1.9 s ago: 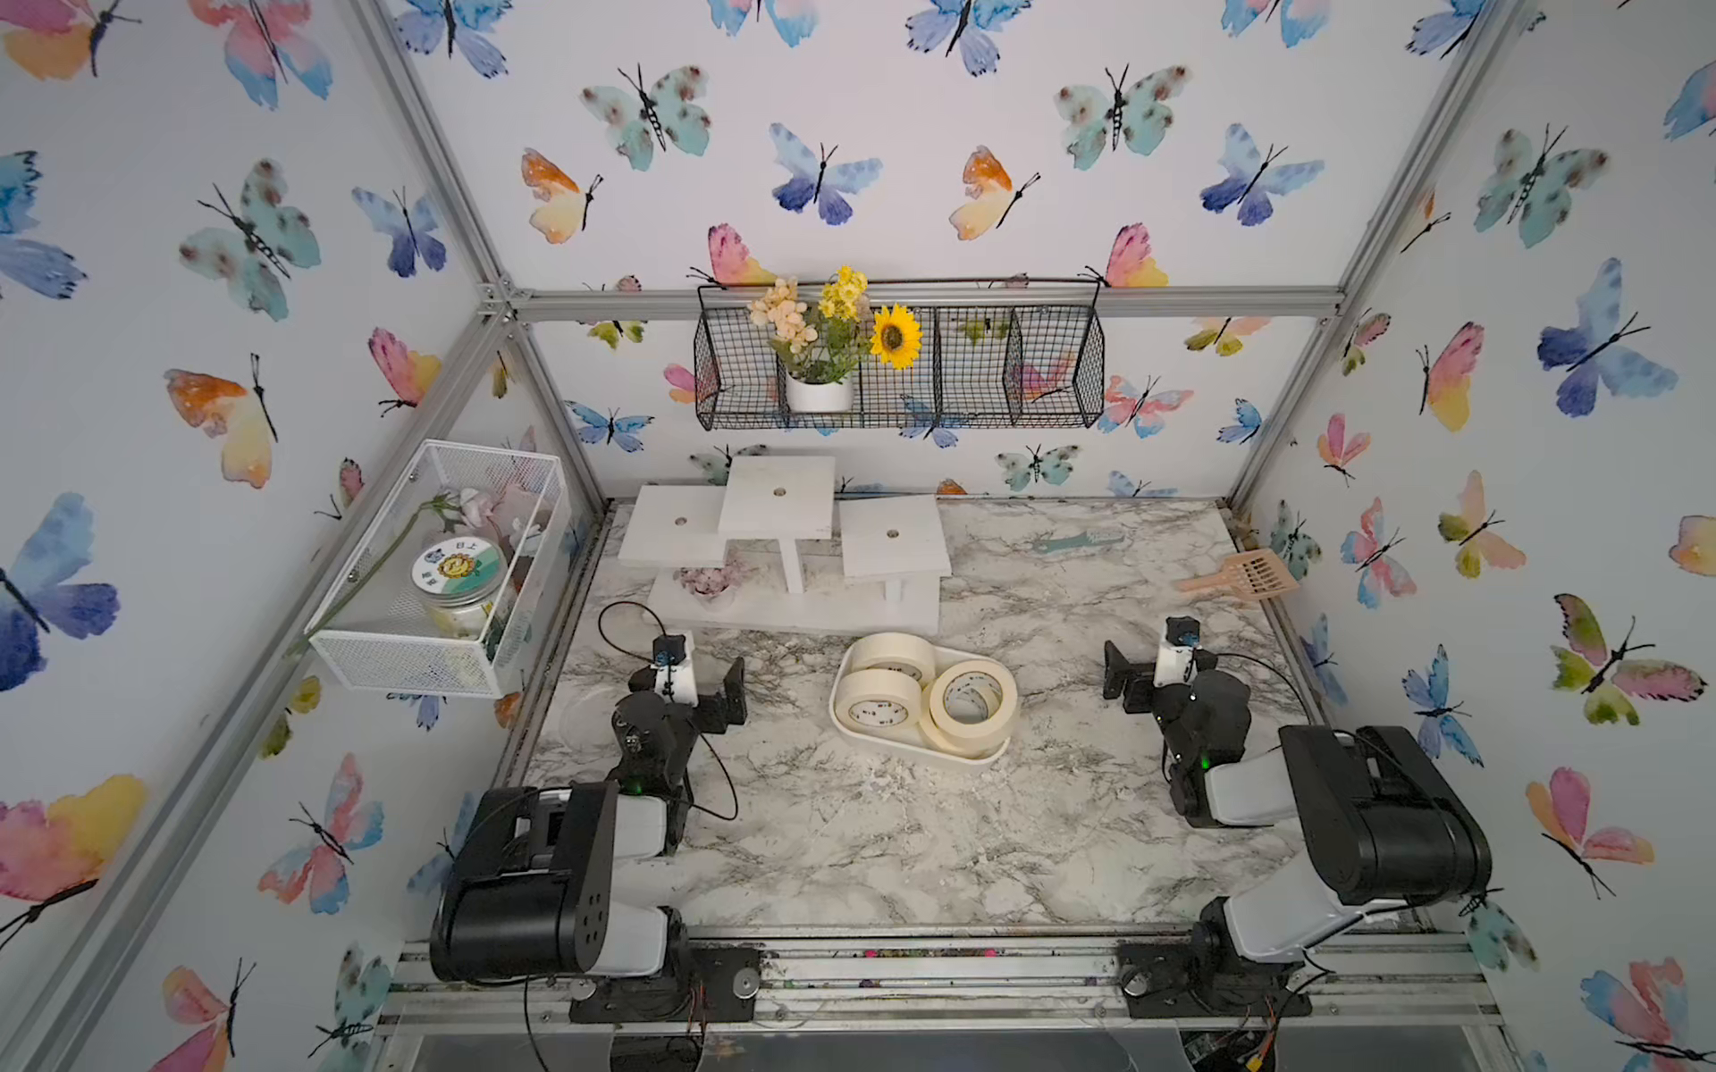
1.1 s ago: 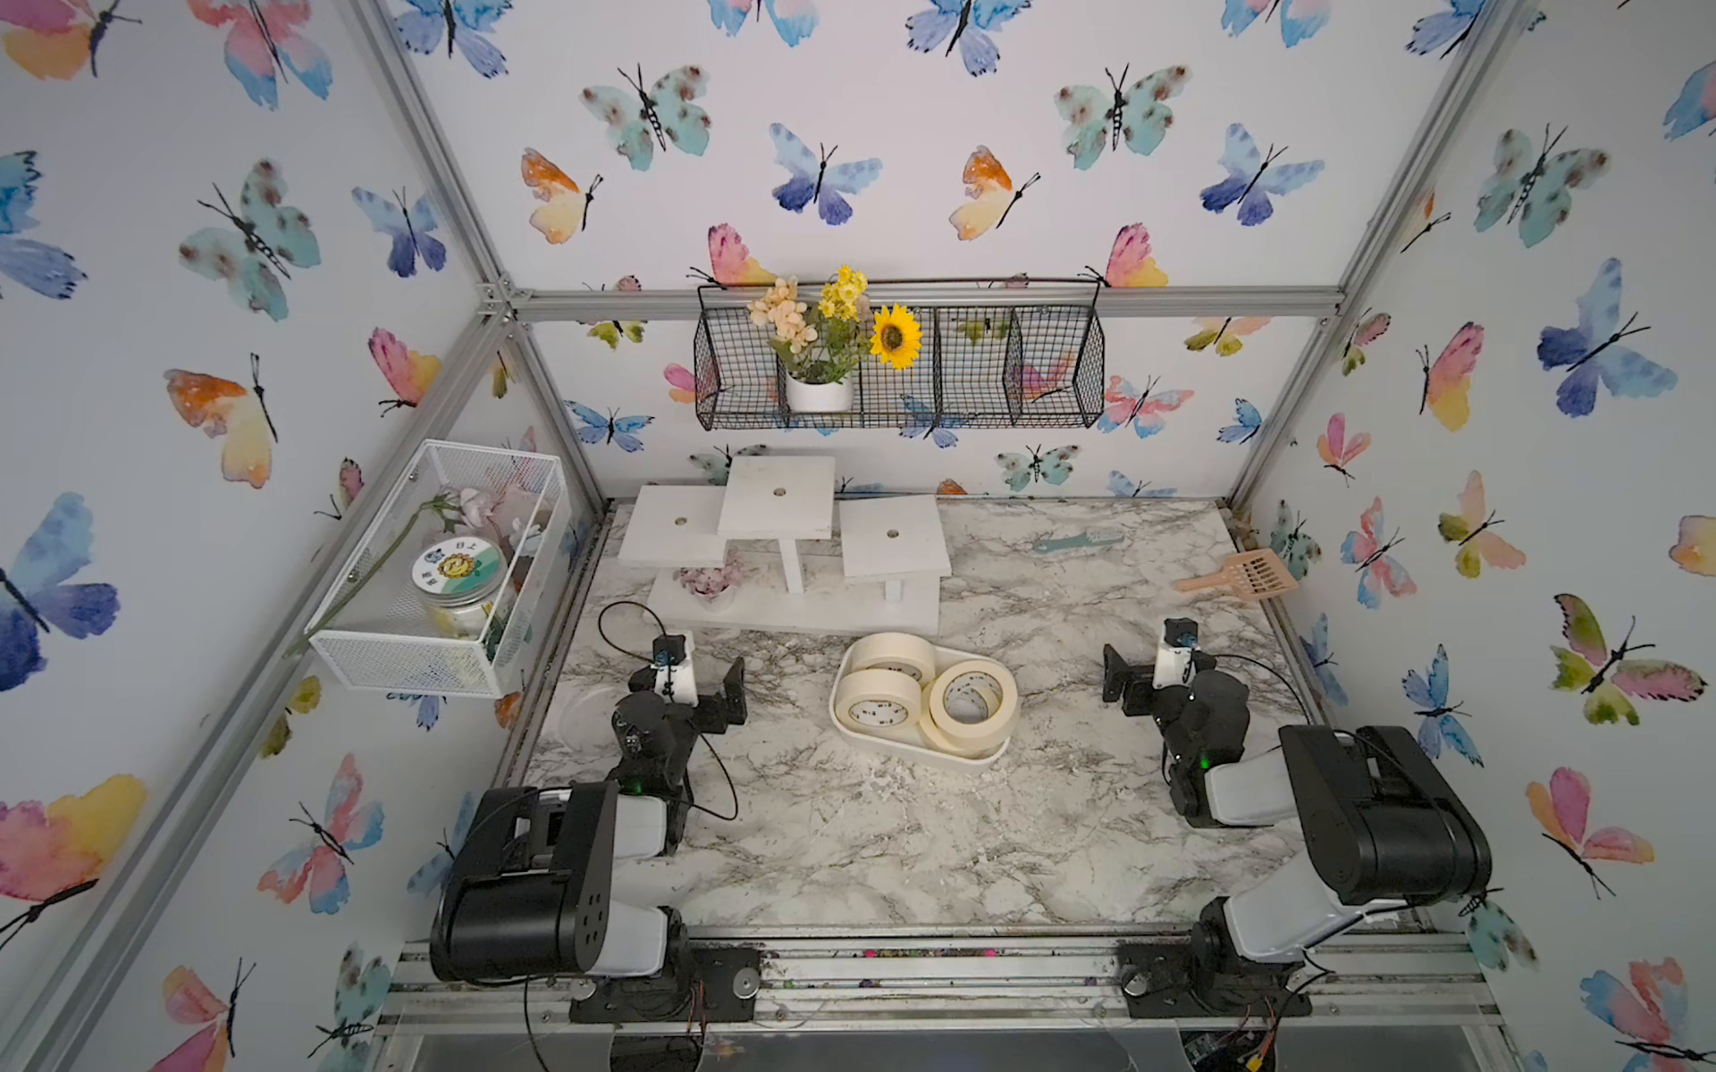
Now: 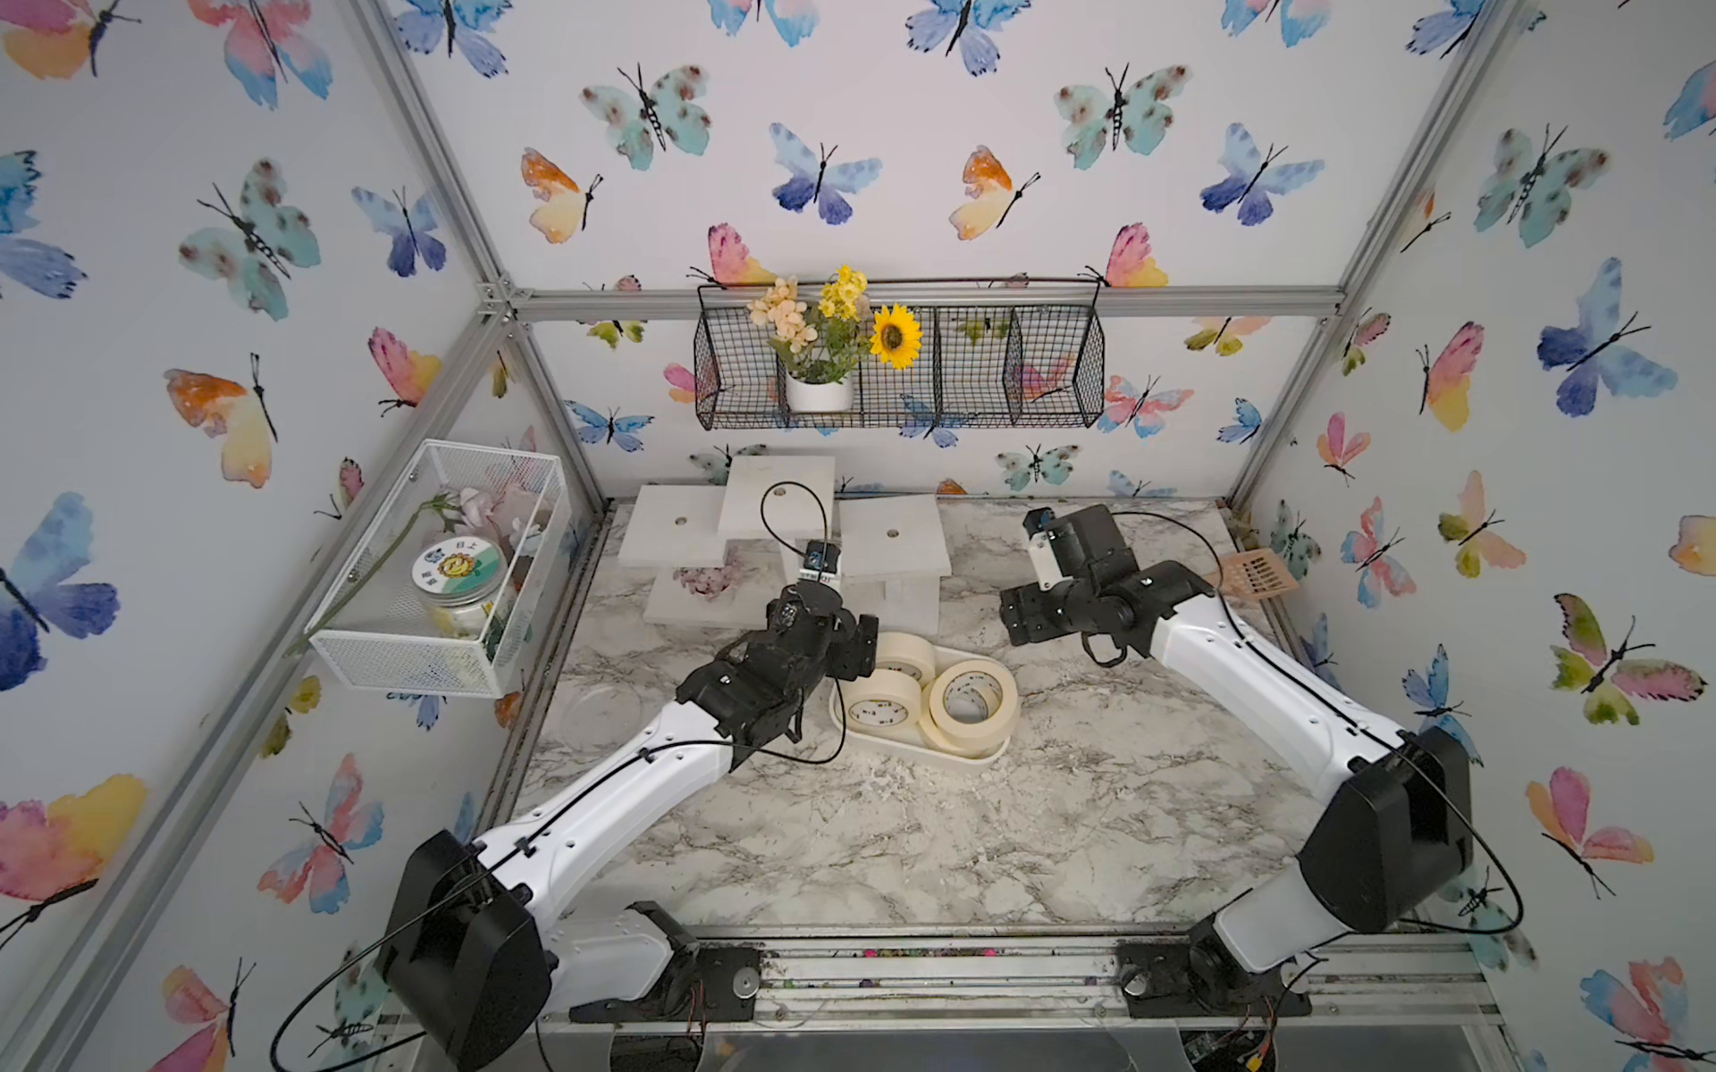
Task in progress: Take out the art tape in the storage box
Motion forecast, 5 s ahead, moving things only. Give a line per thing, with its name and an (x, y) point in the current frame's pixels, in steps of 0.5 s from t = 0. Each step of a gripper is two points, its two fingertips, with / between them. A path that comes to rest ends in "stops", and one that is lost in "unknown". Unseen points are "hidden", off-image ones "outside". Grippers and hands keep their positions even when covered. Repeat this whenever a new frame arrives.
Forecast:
cream tape roll: (971, 699) (971, 699) (975, 699) (982, 667) (1059, 631) (1083, 641) stops
left gripper: (874, 632)/(802, 622) (848, 657)/(778, 648) (831, 665)/(759, 657) (828, 667)/(756, 659) (828, 669)/(756, 659) (839, 676)/(769, 668) (870, 687)/(803, 679) (883, 684)/(814, 676) (876, 679)/(806, 671) stops
right gripper: (1008, 614)/(1078, 598) (990, 672)/(1048, 652) (994, 698)/(1023, 684) (1002, 667)/(1023, 659) (1080, 634)/(1101, 630) (1104, 641)/(1127, 641) (1096, 645)/(1142, 647) (1021, 627)/(1081, 616) (971, 688)/(1021, 666) (972, 701)/(1004, 684) (973, 699)/(992, 689)

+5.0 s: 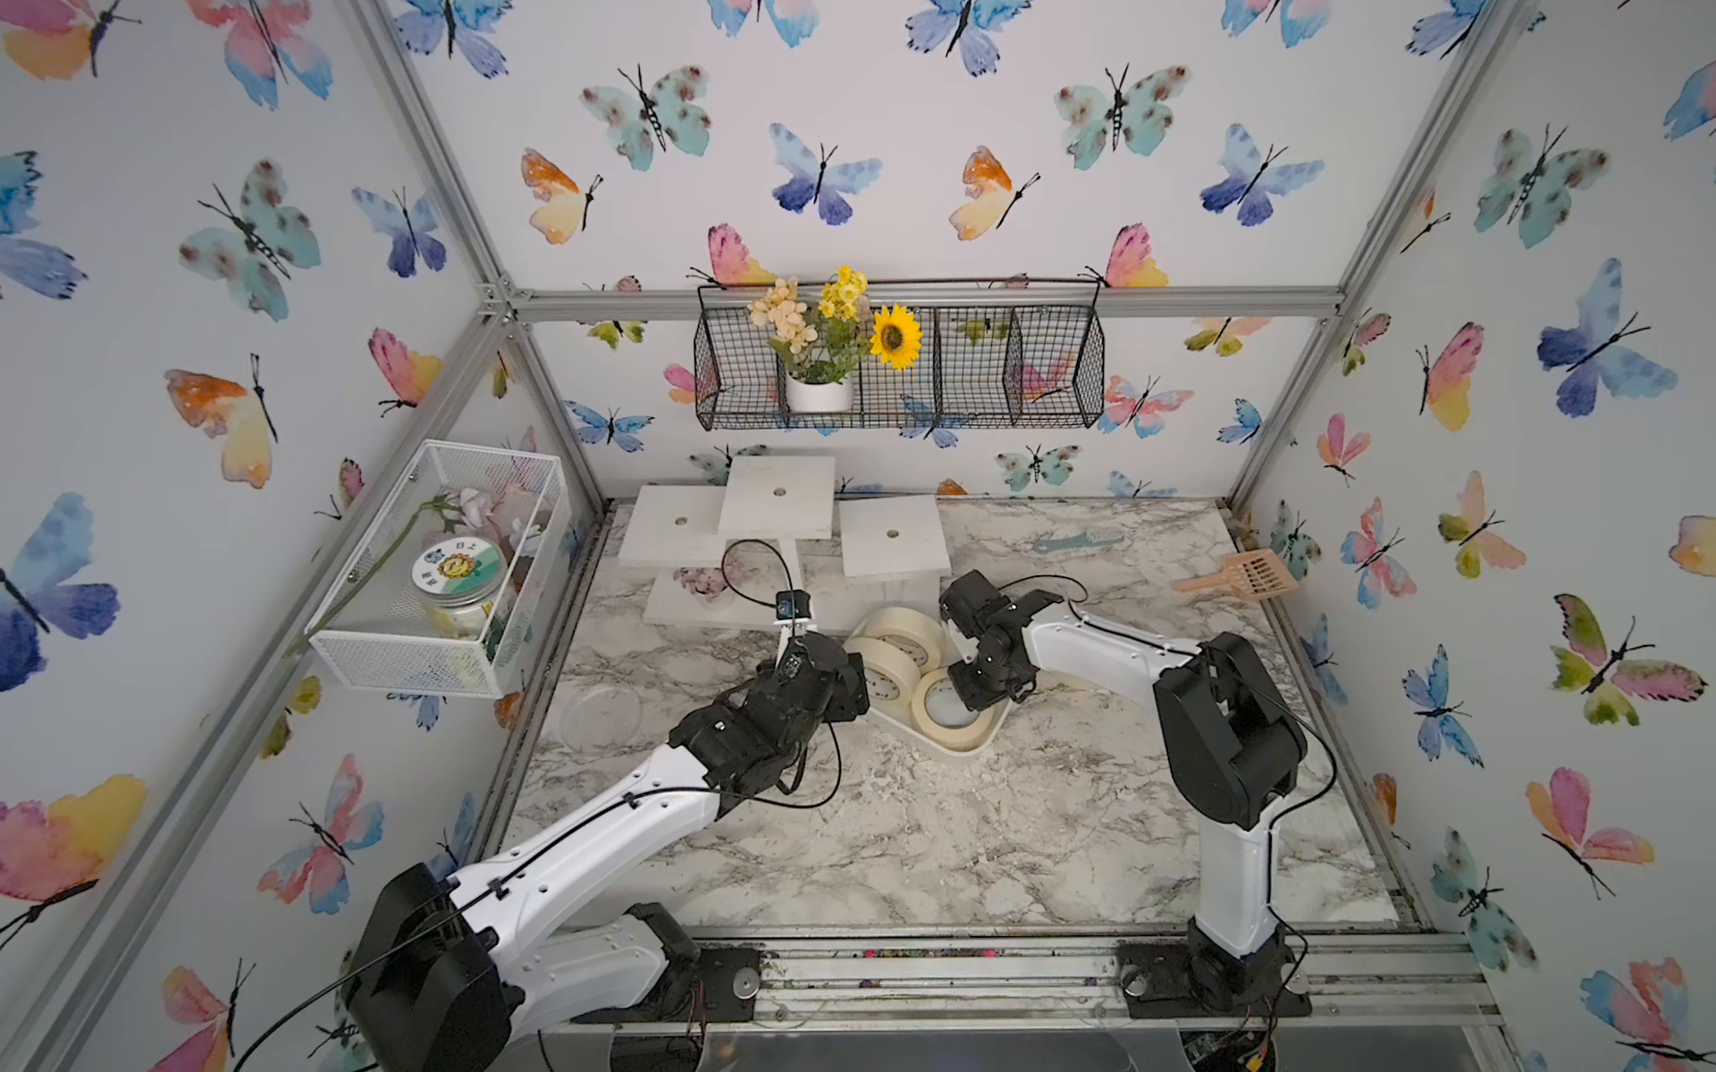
cream tape roll: (952, 705) (964, 670) (1040, 622) (1121, 616) (1159, 650) stops
left gripper: (863, 678)/(794, 670) (865, 678)/(795, 670) (869, 678)/(799, 670) (874, 678)/(804, 670) (872, 678)/(802, 670) (866, 672)/(796, 664) (812, 650)/(764, 631) (842, 670)/(805, 643) stops
right gripper: (973, 699)/(992, 689) (986, 666)/(1004, 657) (1061, 621)/(1082, 616) (1140, 614)/(1161, 614) (1177, 649)/(1199, 652) (1155, 640)/(1208, 647) (1041, 636)/(1099, 622) (973, 650)/(1013, 656) (931, 630)/(963, 652) (898, 635)/(928, 662) (882, 643)/(909, 670)

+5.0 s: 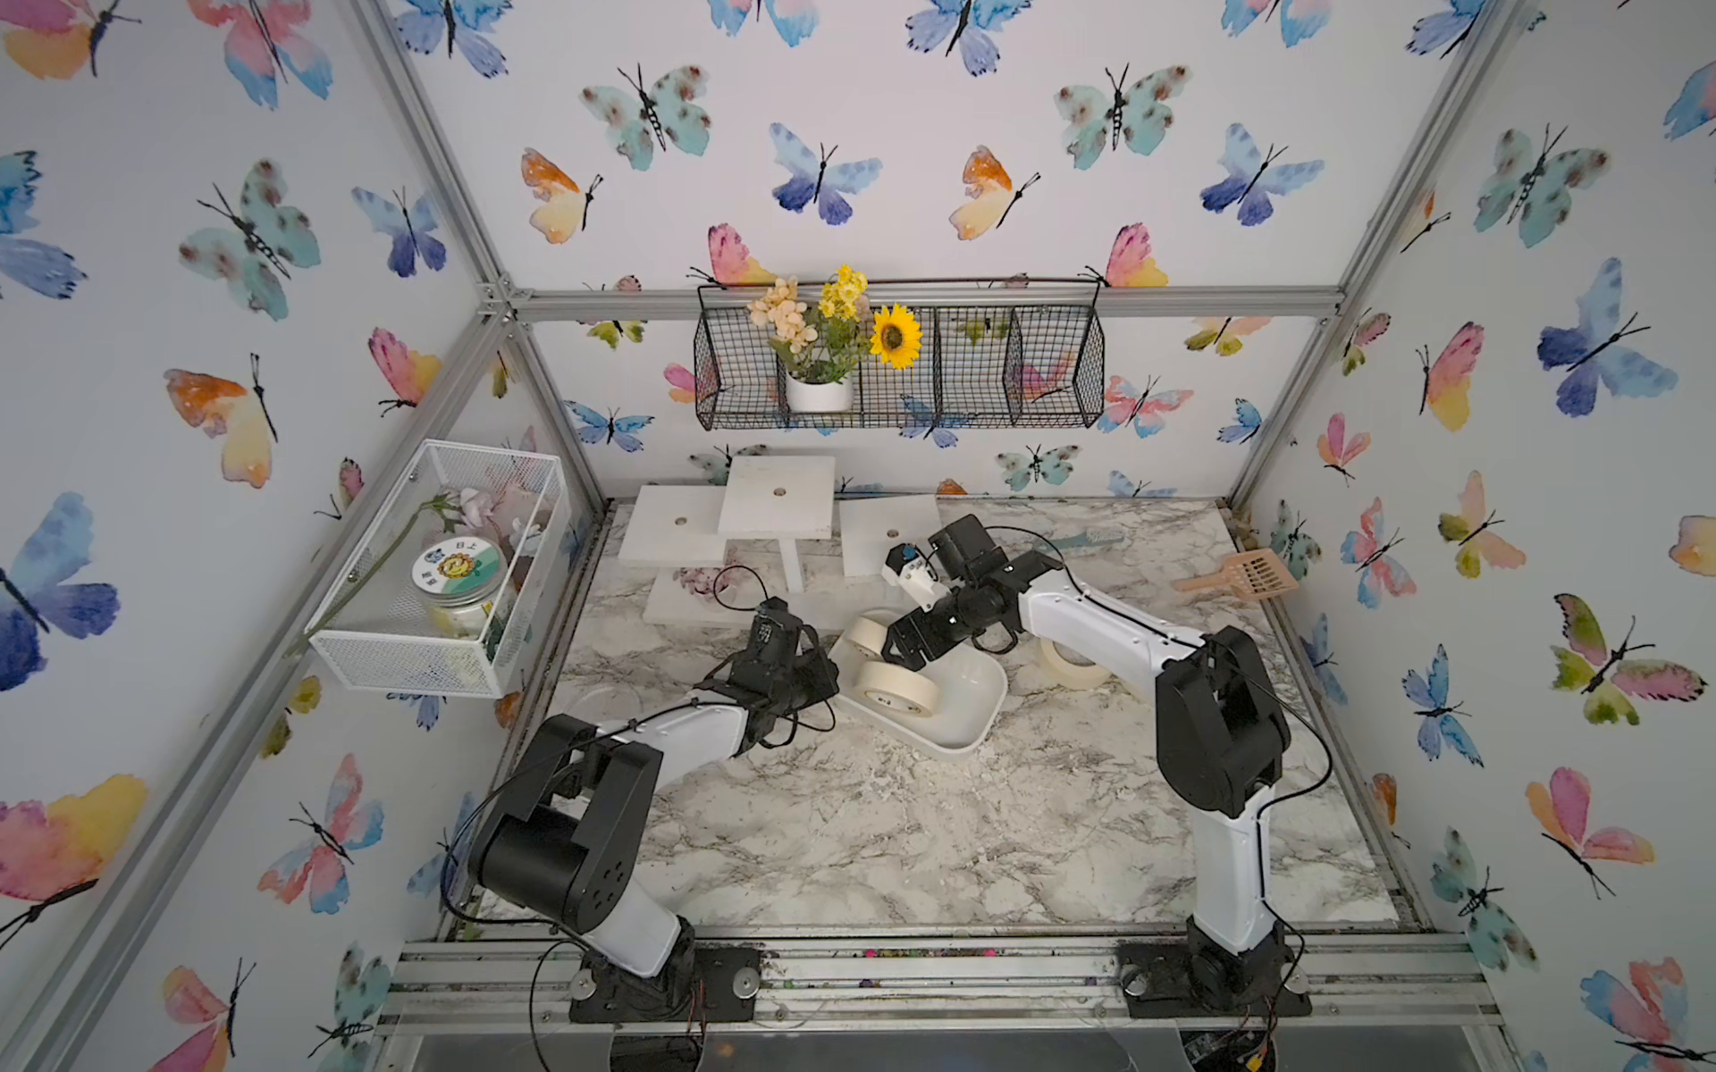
cream tape roll: (885, 649) (893, 646) (914, 595) (1043, 583) (1103, 643) (1106, 708) (1101, 727) stops
left gripper: (839, 678)/(812, 649) (839, 678)/(812, 649) (839, 675)/(812, 646) (853, 660)/(826, 629) (874, 647)/(848, 615) (895, 643)/(869, 613) (901, 647)/(874, 616) (892, 650)/(874, 624) (874, 653)/(866, 645) (864, 668)/(856, 660) (867, 671)/(859, 663)
right gripper: (882, 643)/(909, 670) (871, 657)/(885, 673) (890, 614)/(906, 624) (1003, 608)/(1021, 607) (1059, 661)/(1077, 657) (1063, 717)/(1083, 712) (1053, 700)/(1096, 691) (1043, 684)/(1095, 677) (1007, 685)/(1050, 692) (934, 700)/(972, 721) (913, 702)/(951, 723)

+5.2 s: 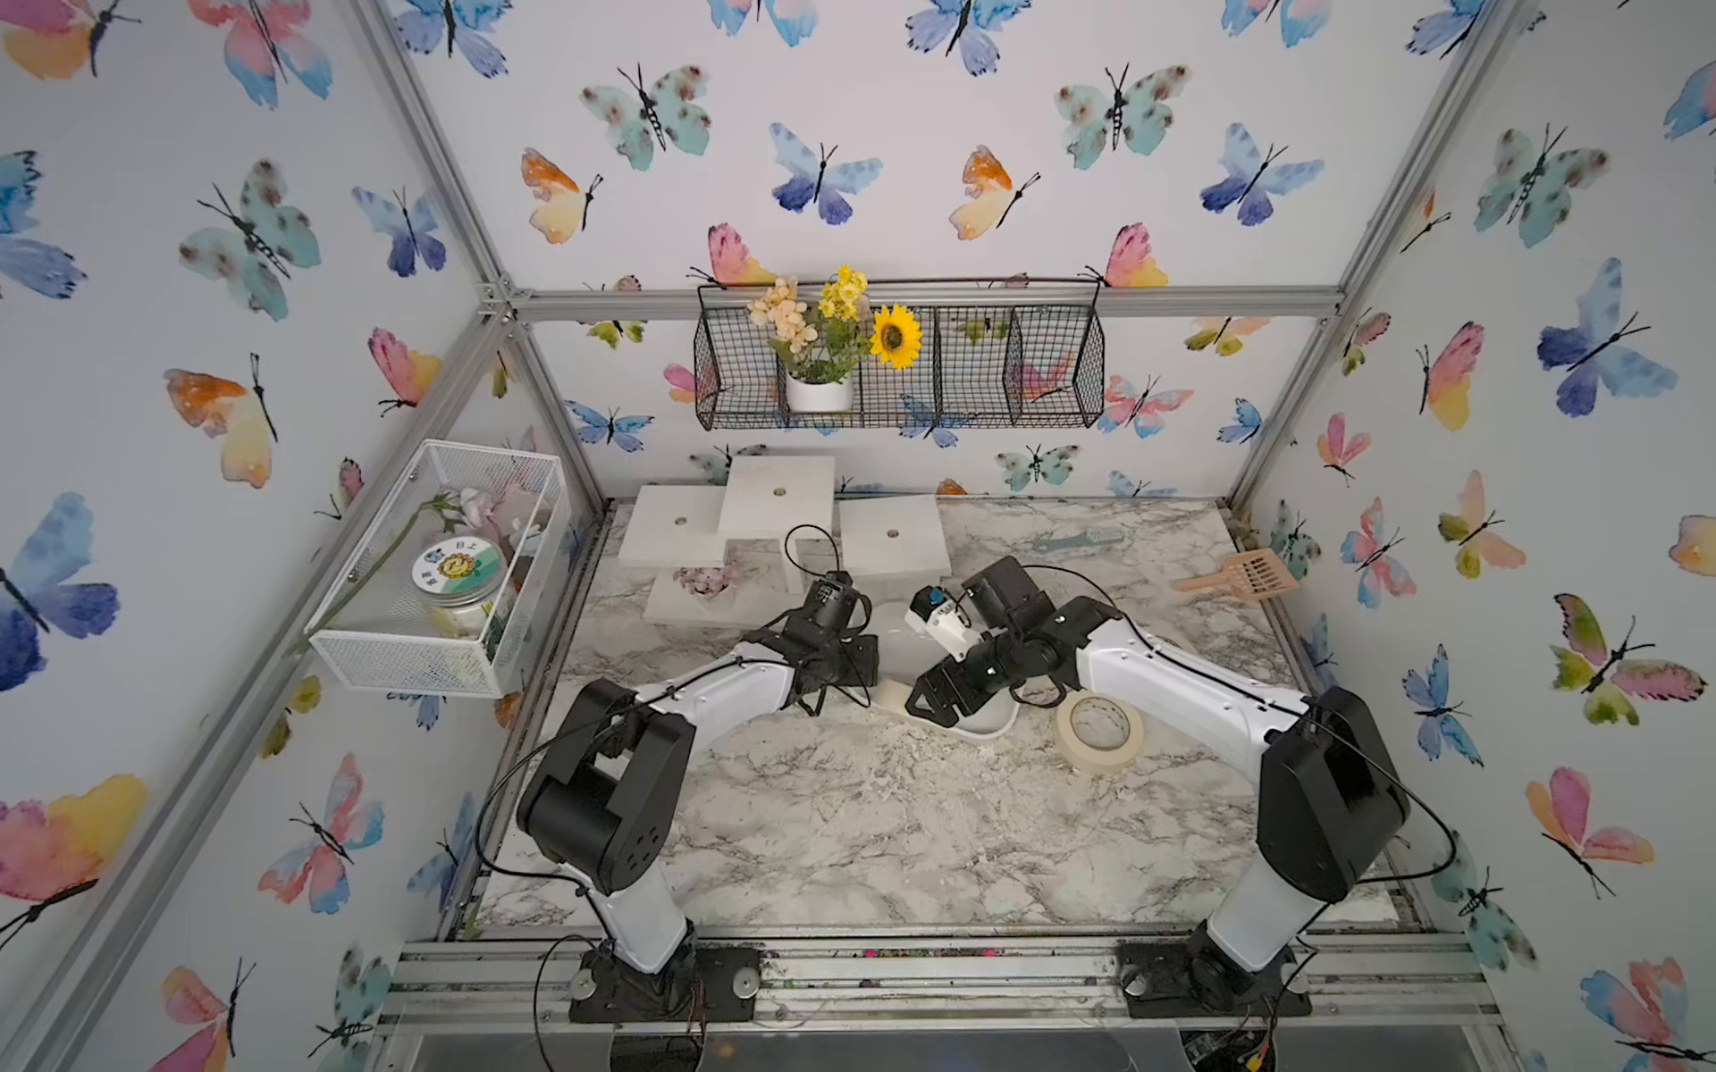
cream tape roll: (912, 699) (916, 690) (943, 652) (1006, 612) (1173, 666) (1215, 729) (1197, 729) (1194, 731) (1194, 739) stops
left gripper: (869, 673)/(861, 665) (873, 675)/(865, 667) (872, 674)/(864, 666) (867, 673)/(859, 665) (857, 676)/(849, 668) (853, 694)/(845, 686) (855, 692)/(847, 684) (858, 685)/(839, 673) (860, 665)/(813, 648) (834, 631)/(764, 622) (776, 631)/(687, 635)
right gripper: (906, 702)/(944, 724) (902, 709)/(924, 725) (922, 676)/(937, 686) (972, 638)/(989, 644) (1130, 663)/(1149, 660) (1172, 718)/(1193, 718) (1154, 716)/(1176, 718) (1151, 714)/(1174, 719) (1144, 715)/(1182, 726) (1146, 685)/(1206, 702) (1152, 633)/(1226, 650)

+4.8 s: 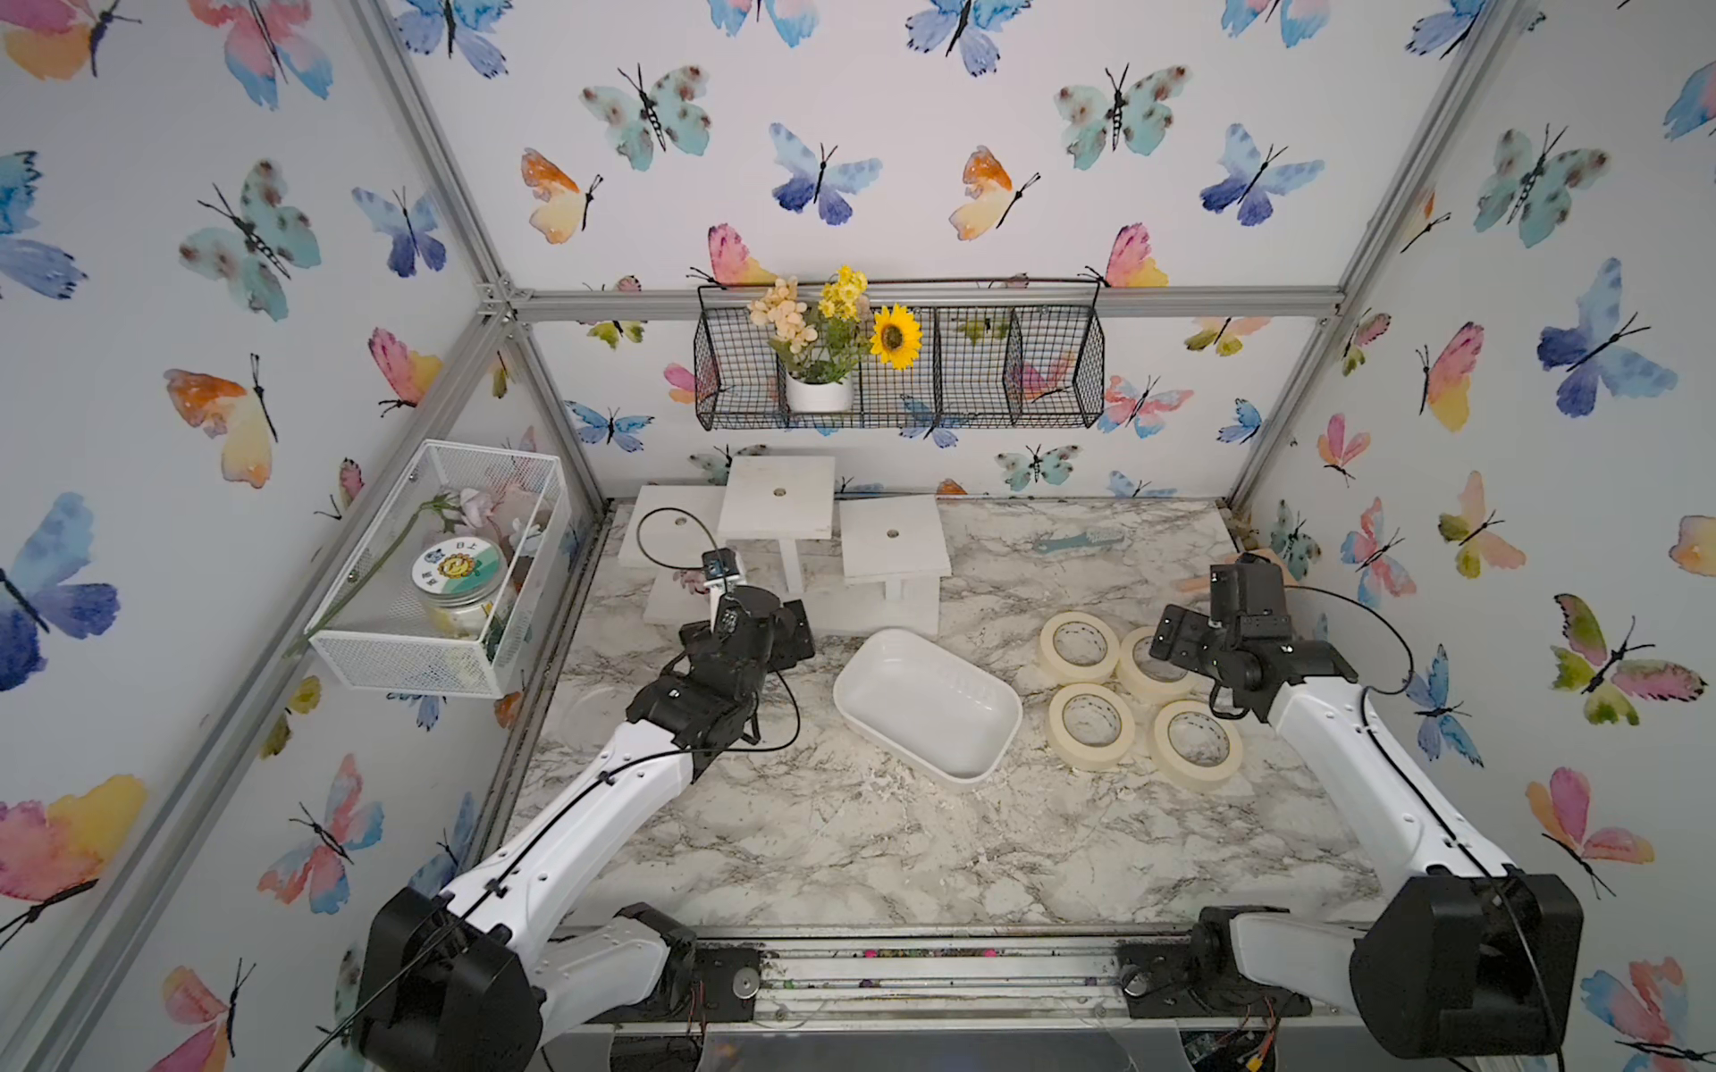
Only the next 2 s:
left gripper: (802, 606)/(719, 603) (737, 670)/(641, 683) (708, 654)/(619, 681) stops
right gripper: (1156, 635)/(1225, 654) (1147, 630)/(1228, 643) (1147, 619)/(1233, 632) (1122, 647)/(1212, 660) (1118, 643)/(1209, 657)

